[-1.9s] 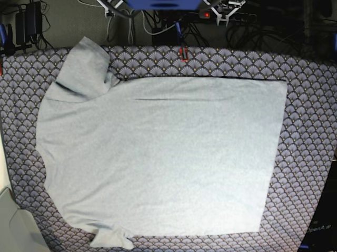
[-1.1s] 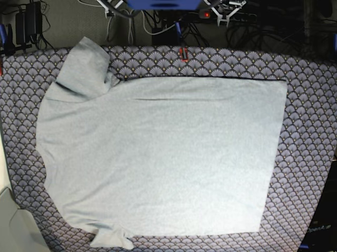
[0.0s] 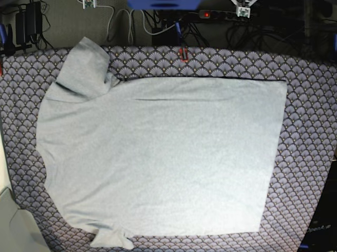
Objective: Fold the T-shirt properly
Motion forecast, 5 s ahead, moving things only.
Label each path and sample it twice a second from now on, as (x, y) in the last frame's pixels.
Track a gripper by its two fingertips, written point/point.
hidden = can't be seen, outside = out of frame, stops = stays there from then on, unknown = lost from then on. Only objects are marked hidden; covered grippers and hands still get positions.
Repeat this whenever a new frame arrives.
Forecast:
robot's left gripper: (233, 4)/(233, 4) (256, 28)/(255, 28) (261, 31)/(253, 30) (287, 42)/(277, 42) (304, 51)/(295, 54) (304, 54)/(295, 57) (305, 60)/(295, 62) (307, 82)/(297, 86) (298, 89)/(285, 96) (287, 87)/(275, 94) (281, 87)/(280, 87)
robot's right gripper: outside (80, 27)/(79, 27) (79, 57)/(68, 57) (75, 81)/(65, 78) (70, 71)/(61, 67) (76, 65)/(68, 62) (82, 63)/(76, 61) (83, 64)/(82, 63) stops

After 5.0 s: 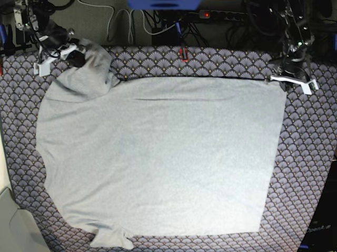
light grey T-shirt: (157, 152) (156, 152) (156, 155) (157, 172) (157, 182) (157, 184) stops
robot's left gripper: (281, 87)/(280, 87) (277, 85)/(277, 85) (287, 107)/(286, 108) (295, 145)/(294, 146) (277, 167)/(276, 167) (281, 180)/(280, 180) (276, 189)/(275, 189) (279, 186)/(278, 186) (282, 189)/(281, 190) (282, 187)/(281, 187) (282, 186)/(277, 187)
robot's right gripper: (82, 63)/(81, 63) (75, 63)/(74, 63) (72, 91)/(71, 91) (63, 139)/(62, 139) (51, 164)/(50, 164) (60, 178)/(59, 178) (62, 180)/(61, 180) (68, 190)/(67, 190) (79, 187)/(78, 188) (70, 198)/(69, 199) (70, 197)/(69, 198)

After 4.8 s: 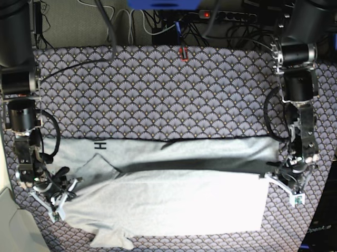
robot's left gripper: (281, 187)/(280, 187) (288, 185)/(273, 187) (283, 155)/(267, 156) (287, 144)/(272, 148) (279, 144)/(265, 148) (278, 142)/(266, 146) (272, 144)/(271, 144) stops
robot's right gripper: (70, 198)/(69, 198) (74, 195)/(65, 198) (55, 176)/(45, 177) (60, 167)/(50, 169) (59, 160)/(49, 162) (53, 161)/(43, 163) (45, 158)/(35, 158) (50, 145)/(41, 145) (52, 142)/(43, 141) (46, 136)/(45, 136) (39, 138)/(38, 138)

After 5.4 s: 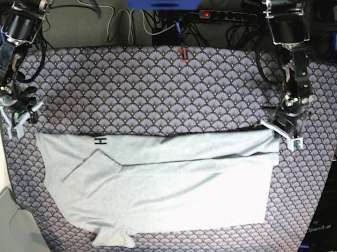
light grey T-shirt: (157, 181) (157, 179) (157, 179) (157, 179) (157, 177) (155, 173) (158, 153) (158, 140) (160, 129) (161, 125) (161, 125)
robot's left gripper: (275, 137)/(274, 137) (278, 136)/(277, 137) (278, 136)/(277, 137) (278, 139)/(277, 139) (278, 139)/(277, 139) (278, 137)/(277, 137) (290, 114)/(289, 114) (290, 96)/(289, 96) (294, 83)/(293, 83) (296, 81)/(295, 81) (307, 80)/(291, 82)
robot's right gripper: (37, 123)/(36, 123) (34, 137)/(27, 137) (42, 146)/(33, 145) (48, 141)/(39, 140) (48, 138)/(46, 138) (42, 121)/(41, 121) (45, 93)/(43, 93) (44, 77)/(42, 77) (45, 67)/(43, 67) (42, 64)/(41, 65) (34, 64)/(22, 67)

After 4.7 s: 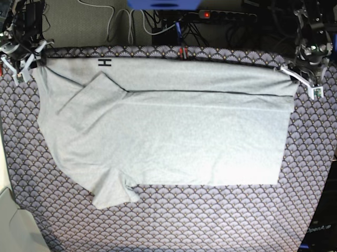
robot's left gripper: (301, 80)/(292, 81) (317, 86)/(302, 90) (324, 107)/(309, 113) (320, 124)/(305, 131) (315, 130)/(300, 137) (314, 131)/(298, 137) (314, 131)/(298, 137) (303, 152)/(289, 159) (290, 158)/(275, 164) (287, 173)/(273, 178) (283, 168)/(269, 172)
robot's right gripper: (45, 63)/(37, 65) (22, 72)/(10, 73) (21, 134)/(10, 137) (63, 164)/(52, 166) (61, 169)/(50, 169) (61, 169)/(49, 169) (62, 161)/(51, 161) (59, 162)/(58, 162) (54, 167)/(53, 167) (55, 160)/(54, 160) (55, 159)/(54, 159)

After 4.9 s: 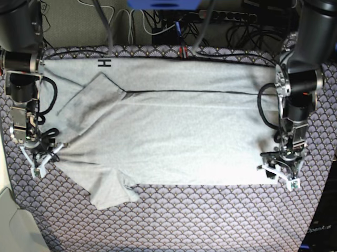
light grey T-shirt: (160, 125) (160, 125) (160, 124) (160, 115) (159, 106) (159, 100) (160, 97) (160, 93) stops
robot's left gripper: (284, 173)/(270, 177) (283, 165)/(268, 168) (275, 166)/(274, 166) (282, 158)/(281, 159) (290, 137)/(289, 137) (297, 121)/(296, 121) (298, 118)/(297, 118) (296, 107)/(295, 107) (296, 105)/(295, 106) (298, 101)/(282, 100) (299, 99)/(283, 98)
robot's right gripper: (55, 159)/(54, 159) (55, 159)/(54, 159) (56, 158)/(55, 158) (47, 152)/(46, 152) (44, 127)/(43, 127) (46, 108)/(45, 108) (37, 107)/(36, 107) (42, 93)/(41, 93) (44, 83)/(43, 83) (47, 81)/(39, 84) (35, 82)/(25, 85)

